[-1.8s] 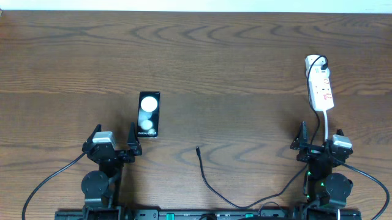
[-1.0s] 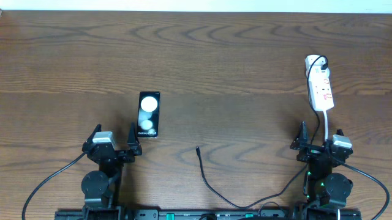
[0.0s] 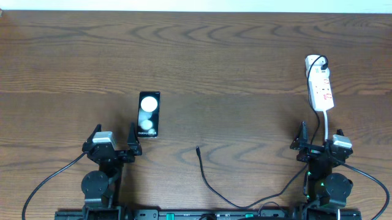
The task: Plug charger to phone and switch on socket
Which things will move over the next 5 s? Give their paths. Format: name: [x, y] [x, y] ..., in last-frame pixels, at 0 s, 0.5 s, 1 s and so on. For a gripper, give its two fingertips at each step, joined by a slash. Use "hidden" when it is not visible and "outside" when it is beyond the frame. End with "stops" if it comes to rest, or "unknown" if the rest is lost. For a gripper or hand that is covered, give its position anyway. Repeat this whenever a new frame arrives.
robot's left gripper: [104, 125]/[135, 125] [104, 125]/[135, 125] [104, 125]/[135, 125] [104, 125]/[135, 125] [103, 125]/[135, 125] [98, 119]/[131, 120] [96, 87]/[130, 90] [103, 64]/[134, 67] [117, 74]/[130, 75] [118, 82]/[148, 83] [127, 97]/[155, 97]

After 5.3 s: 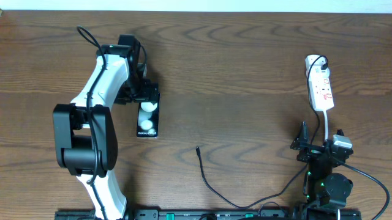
robot's left gripper: [129, 103]/[156, 103] [132, 108]/[159, 110] [132, 111]/[159, 112] [135, 113]/[162, 115] [135, 103]/[163, 105] [136, 105]/[164, 107] [137, 109]/[164, 111] [137, 112]/[164, 114] stops

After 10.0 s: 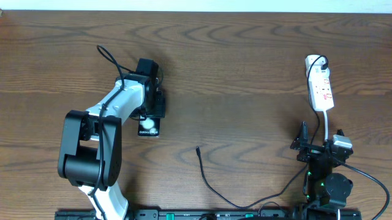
black Galaxy smartphone: [150, 114] [150, 108] [149, 105] [149, 105] [152, 105] [163, 102] [171, 88] [177, 72] [179, 70] [179, 67] [179, 64]
robot's left gripper: [143, 114]/[161, 114] [143, 106]/[161, 107] [143, 103]/[161, 104] [143, 103]/[161, 105] [146, 104]/[164, 105] [159, 103]/[175, 102] [166, 91]/[177, 85] [175, 76]/[179, 66] [177, 76]/[179, 63] [178, 73]/[179, 60] [178, 70]/[179, 57]

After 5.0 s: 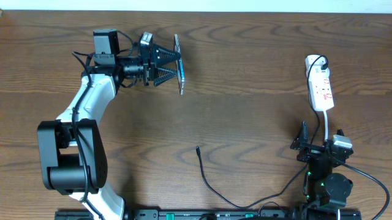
black Galaxy smartphone: [179, 64] [174, 54] [172, 52] [171, 50] [170, 49] [172, 47] [174, 43] [176, 37] stops
robot's left gripper: [178, 70]/[179, 57] [174, 61]/[174, 48] [170, 58]/[171, 46] [170, 57]/[170, 45] [169, 56]/[170, 43] [168, 53]/[170, 39] [173, 53]/[175, 38] [177, 47]/[174, 28] [178, 49]/[175, 28] stops
robot's right gripper: [304, 123]/[338, 130] [304, 123]/[338, 130] [304, 123]/[338, 130] [304, 123]/[338, 130] [301, 119]/[332, 125] [289, 82]/[317, 85] [235, 66]/[260, 59] [241, 71]/[268, 66] [245, 71]/[273, 67] stops

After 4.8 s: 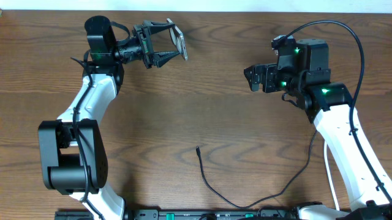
black Galaxy smartphone: [178, 39] [178, 39] [178, 39] [177, 38] [176, 37] [176, 36] [184, 44] [193, 50] [204, 53] [212, 53] [219, 53]
robot's left gripper: [178, 50]/[175, 28] [178, 50]/[175, 28] [178, 50]/[175, 28] [178, 48]/[175, 27] [178, 48]/[175, 27] [176, 45]/[174, 26] [189, 53]/[190, 35] [190, 59]/[191, 40] [202, 65]/[205, 47] [211, 63]/[214, 44] [216, 66]/[219, 47]
robot's right gripper: [245, 71]/[274, 67] [245, 71]/[274, 67] [245, 71]/[274, 67] [246, 71]/[274, 67] [246, 71]/[275, 67] [246, 64]/[274, 61] [230, 63]/[255, 57] [210, 70]/[233, 59] [204, 72]/[226, 59] [205, 70]/[225, 59] [211, 66]/[222, 61]

